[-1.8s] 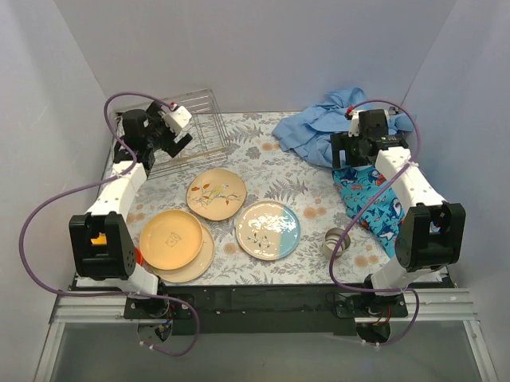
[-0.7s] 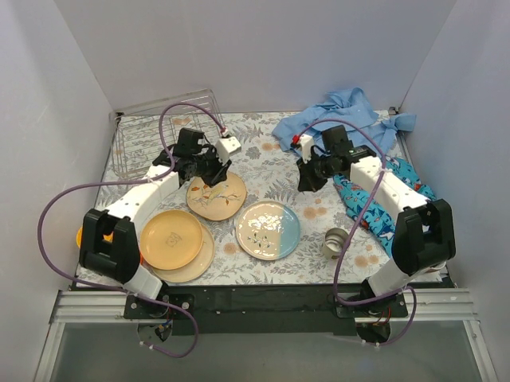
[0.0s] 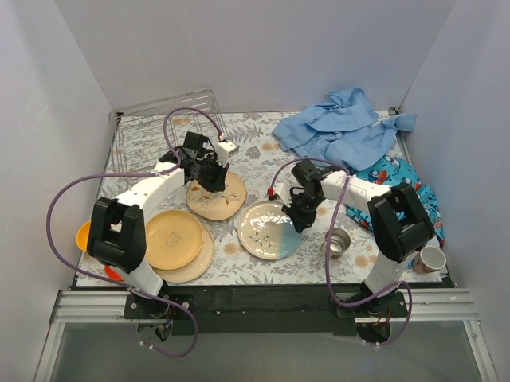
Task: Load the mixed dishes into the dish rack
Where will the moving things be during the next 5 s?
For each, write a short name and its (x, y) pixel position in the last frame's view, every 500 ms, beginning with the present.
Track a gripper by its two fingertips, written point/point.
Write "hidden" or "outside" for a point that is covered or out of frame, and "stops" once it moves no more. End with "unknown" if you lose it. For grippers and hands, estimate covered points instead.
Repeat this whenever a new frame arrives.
tan plate with bird design: (216, 194) (216, 194) (217, 196) (223, 206) (237, 230) (244, 244) stops
cream and blue plate: (270, 230) (290, 229) (301, 230) stops
cream and brown metal cup: (336, 243) (340, 246) (346, 247) stops
robot's left gripper: (224, 189)/(225, 189) (227, 188)/(228, 189) (229, 196)/(230, 197) (235, 215)/(236, 216) (242, 237)/(242, 238) (247, 241)/(250, 250) (228, 148)/(238, 163) (192, 149)/(203, 163) (192, 156)/(195, 160) (203, 158)/(210, 168) (189, 150)/(198, 161)
robot's right gripper: (298, 231)/(298, 231) (313, 238)/(313, 238) (326, 246)/(326, 246) (306, 203)/(310, 195) (312, 180)/(317, 174) (309, 172)/(314, 166) (311, 178)/(321, 166) (318, 190)/(328, 180) (318, 191)/(327, 183) stops

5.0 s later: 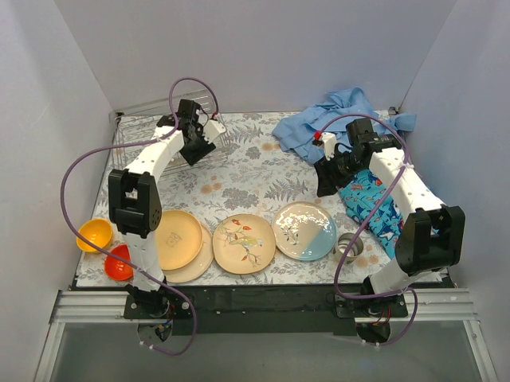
wire dish rack: (170, 135) (180, 142) (201, 148) (218, 152) (221, 153) (219, 153) (223, 154) (235, 154) stops
robot's left gripper: (187, 153)/(195, 163) (200, 163)/(201, 164) (247, 163)/(248, 164) (261, 159)/(276, 167) (178, 121)/(198, 126) (162, 133)/(178, 139) (164, 145)/(169, 147) (181, 161)/(186, 163) (193, 174)/(201, 176) (182, 156)/(201, 162) (140, 172)/(161, 178)
robot's right gripper: (318, 195)/(327, 187) (318, 199)/(327, 191) (320, 198)/(329, 191) (319, 195)/(329, 188) (302, 167)/(313, 163) (283, 173)/(293, 169) (285, 169)/(286, 169) (281, 153)/(282, 153) (287, 146)/(287, 146) (292, 154)/(304, 147) (298, 160)/(312, 152)

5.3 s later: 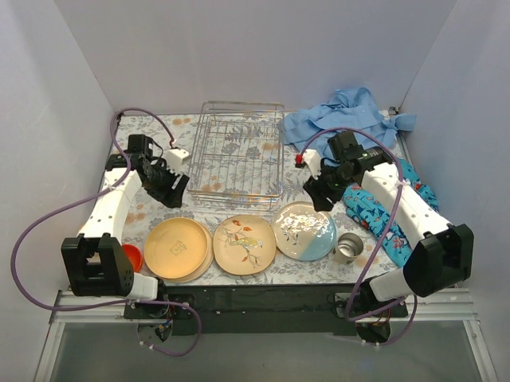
cream and brown metal cup: (348, 247) (348, 247) (348, 247) (348, 247) (342, 235) (311, 157) (273, 131) (265, 129) (258, 128) (253, 129) (248, 131)
robot's left gripper: (167, 196)/(181, 205) (167, 170)/(182, 180) (167, 169)/(183, 177) (167, 168)/(183, 175) (173, 152)/(193, 157) (210, 124)/(218, 110) (229, 135)/(231, 111) (238, 140)/(241, 116) (239, 139)/(243, 116) stops
robot's right gripper: (315, 209)/(322, 197) (339, 238)/(346, 226) (341, 254)/(347, 240) (341, 259)/(347, 246) (344, 238)/(344, 238) (314, 154)/(314, 154) (269, 144)/(269, 144) (263, 142)/(263, 142) (252, 144)/(252, 144) (247, 146)/(247, 146) (243, 144)/(243, 144)

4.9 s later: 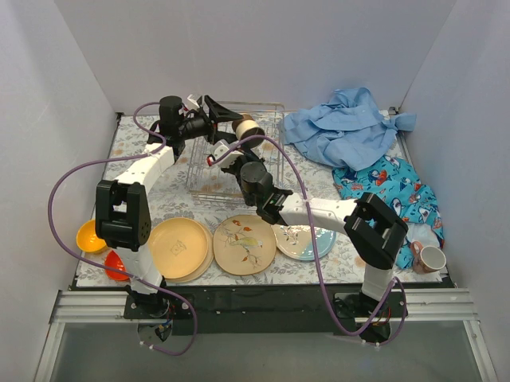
cream and brown metal cup: (249, 131) (247, 132) (245, 133) (244, 131) (233, 116) (225, 97) (229, 93) (228, 95) (225, 102) (225, 107) (225, 115)
robot's left gripper: (240, 136)/(243, 117) (240, 135)/(242, 118) (239, 138)/(242, 116) (240, 137)/(242, 120) (228, 118)/(230, 102) (219, 95)/(226, 88) (227, 100)/(240, 101) (218, 93)/(234, 95) (215, 99)/(231, 100) (215, 106)/(232, 107) (215, 114)/(231, 115)
robot's right gripper: (244, 144)/(244, 144) (241, 145)/(241, 145) (239, 148)/(239, 148) (236, 148)/(236, 148) (242, 170)/(249, 149) (250, 183)/(255, 158) (260, 195)/(268, 174) (264, 200)/(274, 180) (269, 206)/(279, 186) stops

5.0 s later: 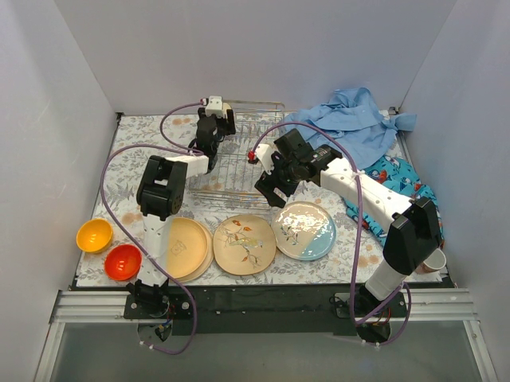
cream and brown metal cup: (225, 115) (227, 110) (229, 109) (229, 110) (229, 104) (232, 101) (232, 107) (233, 105) (232, 97) (232, 93) (230, 111)
robot's left gripper: (215, 115)/(232, 116) (217, 107)/(234, 108) (222, 109)/(238, 111) (221, 111)/(237, 112) (219, 101)/(235, 102) (221, 98)/(237, 100) (220, 109)/(236, 110) (220, 103)/(236, 104) (219, 93)/(235, 94) (219, 93)/(235, 95) (219, 108)/(235, 111)
robot's right gripper: (270, 204)/(280, 184) (269, 203)/(280, 183) (269, 201)/(280, 181) (269, 201)/(280, 181) (268, 200)/(279, 180) (269, 199)/(280, 179) (269, 198)/(280, 179) (265, 200)/(276, 181) (259, 200)/(260, 191) (265, 199)/(265, 199) (267, 201)/(267, 201)

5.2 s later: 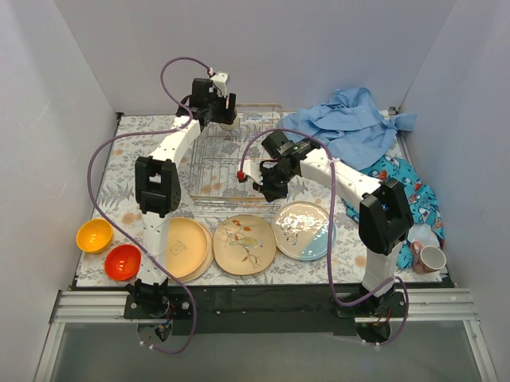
pink mug: (429, 259) (429, 259) (429, 259) (429, 259) hidden (429, 259) hidden hidden hidden hidden (335, 142)
robot's left gripper: (218, 113)/(234, 116) (219, 118)/(234, 121) (218, 119)/(236, 122) (207, 100)/(232, 104) (207, 102)/(235, 111) (211, 112)/(238, 120) (213, 112)/(240, 119) (214, 113)/(240, 119) (225, 120)/(251, 120) (259, 132)/(269, 116) (275, 132)/(281, 112)
robot's right gripper: (267, 201)/(267, 201) (267, 201)/(267, 201) (271, 208)/(272, 200) (277, 203)/(279, 191) (371, 209)/(381, 202) (410, 256)/(422, 250) (414, 263)/(426, 258) (416, 262)/(419, 261) (418, 261)/(418, 261) (383, 178)/(383, 178) (321, 149)/(321, 149)

